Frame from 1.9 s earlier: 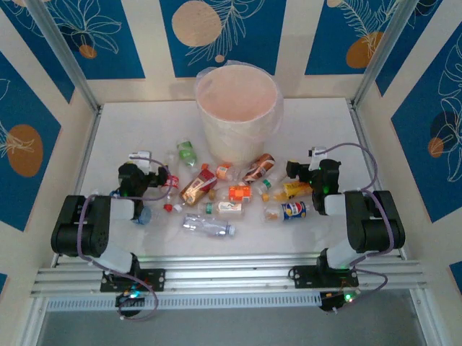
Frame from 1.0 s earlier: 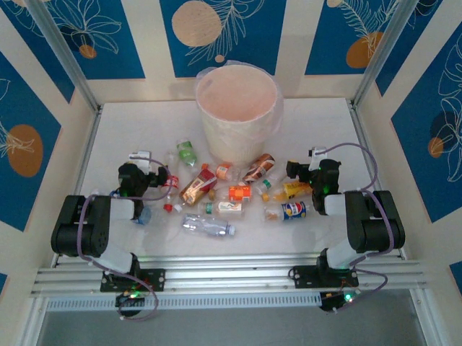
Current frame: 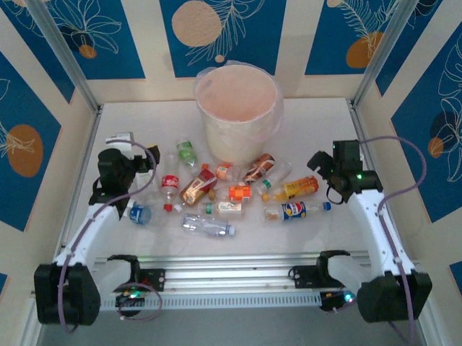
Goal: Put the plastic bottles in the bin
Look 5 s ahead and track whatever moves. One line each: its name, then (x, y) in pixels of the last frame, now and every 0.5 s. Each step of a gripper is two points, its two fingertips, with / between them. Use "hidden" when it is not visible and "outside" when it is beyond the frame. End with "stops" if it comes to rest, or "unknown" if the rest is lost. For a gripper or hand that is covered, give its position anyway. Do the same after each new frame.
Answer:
Pepsi bottle with blue cap: (295, 210) (295, 210) (295, 210) (296, 215) (299, 220) (305, 219) (314, 164) (271, 81) (251, 67) (240, 72) (235, 77)
robot's left gripper: (127, 148)/(153, 146) (123, 160)/(149, 156) (125, 162)/(150, 157) (125, 163)/(150, 158) (125, 165)/(150, 160) (125, 165)/(150, 160) (125, 165)/(150, 160) (128, 165)/(153, 160) stops
robot's right gripper: (317, 163)/(340, 180) (296, 205)/(315, 225) (291, 200)/(308, 220) (296, 205)/(309, 222) (301, 209)/(313, 226) (307, 211)/(315, 221) (318, 158)/(329, 165) (263, 71)/(278, 70) (213, 32)/(226, 25) (223, 53)/(234, 48) (227, 69)/(238, 64)

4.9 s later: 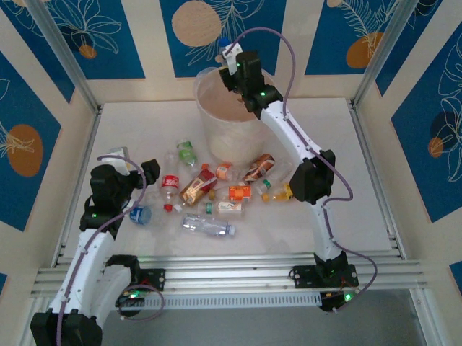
Pepsi bottle with blue cap: (235, 75) (238, 84) (240, 109) (235, 109) (232, 109) (230, 111) hidden hidden hidden hidden hidden
yellow-orange juice bottle: (293, 190) (293, 190) (293, 190) (293, 190) (293, 190) (293, 190) (293, 190) (293, 193) (295, 196) (295, 187) (284, 144)
robot's right gripper: (225, 69)/(236, 64) (226, 76)/(242, 69) (222, 67)/(248, 57) (244, 61)/(275, 57) (284, 138)/(314, 140) (306, 173)/(333, 182) (301, 174)/(322, 190) (296, 181)/(315, 197) (298, 188)/(313, 200) (301, 173)/(314, 182) (288, 116)/(304, 122)

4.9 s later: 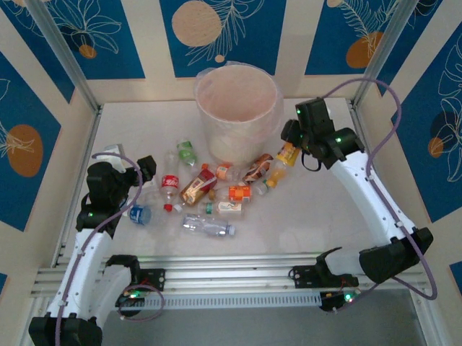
yellow-orange juice bottle: (287, 156) (275, 93) (258, 85) (240, 91) (234, 99) (244, 110) (251, 115) stops
robot's left gripper: (125, 163)/(149, 157) (125, 164)/(150, 158) (126, 165)/(151, 159) (126, 167)/(151, 161) (123, 164)/(149, 157) (118, 167)/(144, 157) (117, 171)/(142, 159) (110, 189)/(135, 174) (97, 205)/(117, 184) (94, 207)/(109, 184) (99, 204)/(113, 182)
robot's right gripper: (291, 131)/(306, 138) (279, 63)/(296, 67) (250, 43)/(266, 45) (235, 71)/(249, 74) (231, 84)/(244, 88) (228, 83)/(247, 88) (228, 78)/(250, 82) (237, 54)/(264, 56) (244, 94)/(272, 94) (259, 122)/(288, 123) (264, 129)/(293, 131)

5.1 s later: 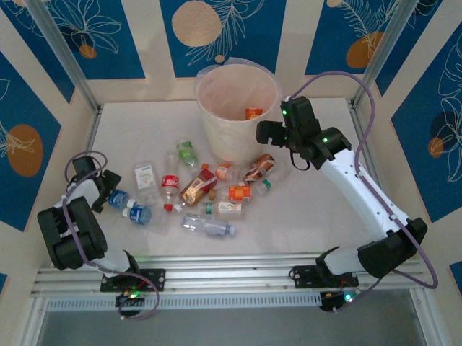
water bottle with blue label: (112, 197) (113, 196) (106, 173) (119, 141) (172, 93) (211, 73) (228, 82) (232, 102) hidden hidden hidden
robot's left gripper: (101, 203)/(114, 182) (106, 200)/(112, 187) (100, 181)/(106, 168) (107, 140)/(114, 128) (162, 81)/(172, 73) (208, 49)/(220, 44) (231, 72)/(243, 72) (235, 85)/(247, 88) (236, 89)/(254, 96) (234, 81)/(256, 89) (221, 56)/(247, 68)
robot's right gripper: (263, 130)/(292, 132) (264, 130)/(293, 132) (265, 132)/(295, 134) (268, 132)/(297, 135) (269, 138)/(298, 141) (270, 143)/(299, 146) (272, 150)/(300, 155) (281, 152)/(309, 160) (290, 169)/(315, 181) (284, 173)/(307, 186) (282, 173)/(303, 185)

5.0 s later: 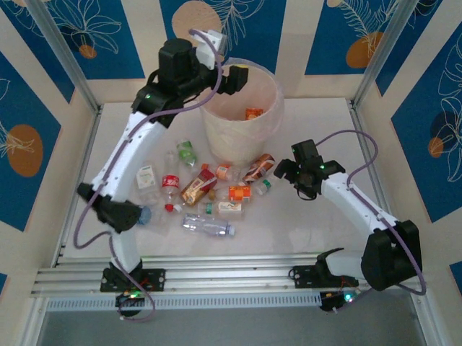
clear bottle with green neck band: (275, 177) (275, 177) (275, 177) (275, 177) (276, 180) (278, 182) (283, 183) (290, 165) (283, 105) (268, 94) (253, 98)
robot's left gripper: (220, 56)/(247, 69) (166, 107)/(197, 114) (140, 147)/(169, 144) (140, 157)/(169, 153) (138, 159)/(167, 154) (135, 160)/(164, 155) (133, 160)/(162, 155) (132, 161)/(161, 155) (134, 161)/(163, 155) stops
robot's right gripper: (282, 173)/(303, 186) (276, 172)/(297, 184) (271, 165)/(292, 177) (273, 164)/(293, 175) (277, 168)/(297, 179) (274, 171)/(293, 181) (277, 175)/(291, 182) (289, 160)/(303, 165) (278, 89)/(294, 93) (242, 57)/(257, 57) (228, 85)/(240, 82)

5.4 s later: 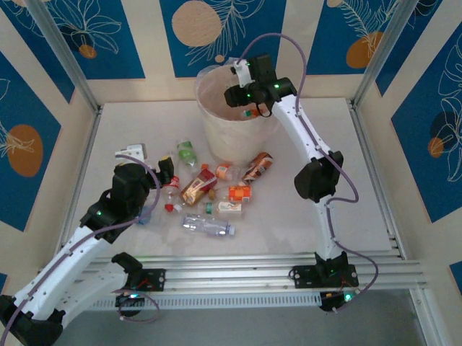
clear bottle with green neck band: (240, 102) (238, 107) (235, 112) stops
brown coffee bottle: (257, 168) (257, 168) (257, 168) (257, 168) (257, 168) (257, 168) (257, 168) (258, 171) (260, 174) (265, 177) (268, 180)
robot's right gripper: (228, 97)/(240, 92) (224, 112)/(240, 103) (220, 104)/(241, 91) (236, 79)/(265, 68) (278, 122)/(309, 126) (280, 162)/(305, 173) (262, 166)/(283, 177) (255, 164)/(276, 174) (256, 165)/(275, 175) (262, 167)/(280, 176) (268, 169)/(282, 174)

